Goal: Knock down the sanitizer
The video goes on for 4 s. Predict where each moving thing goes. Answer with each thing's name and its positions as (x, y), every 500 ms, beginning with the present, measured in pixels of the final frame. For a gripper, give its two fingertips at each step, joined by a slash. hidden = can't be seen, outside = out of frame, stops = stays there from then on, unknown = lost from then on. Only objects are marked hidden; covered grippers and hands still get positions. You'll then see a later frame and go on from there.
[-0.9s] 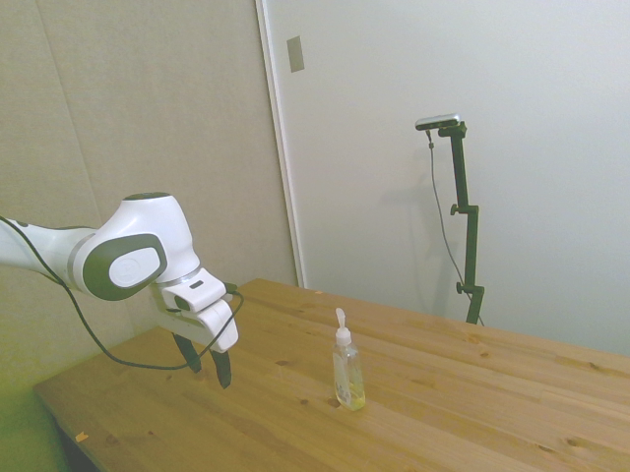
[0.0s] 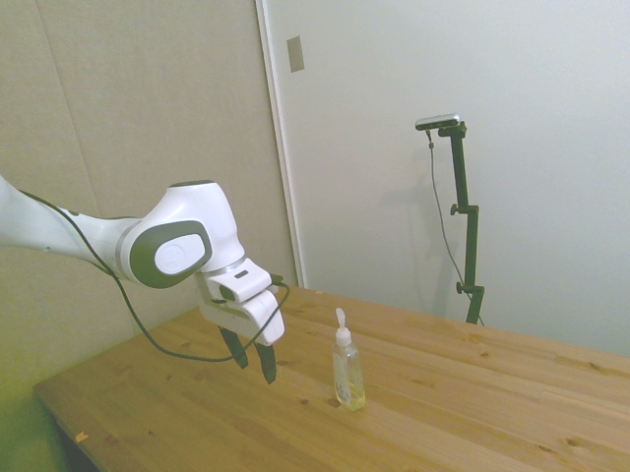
clear sanitizer pump bottle: (348, 368) (348, 368) (348, 368) (351, 366) (366, 365) (388, 365) stops
gripper: (269, 375)/(243, 360) (294, 383)/(277, 372) (322, 389)/(316, 384) (337, 382)/(337, 382) (347, 363)/(347, 363) (370, 358)/(370, 358) (382, 351)/(382, 351) (378, 356)/(378, 356) (358, 361)/(346, 351)

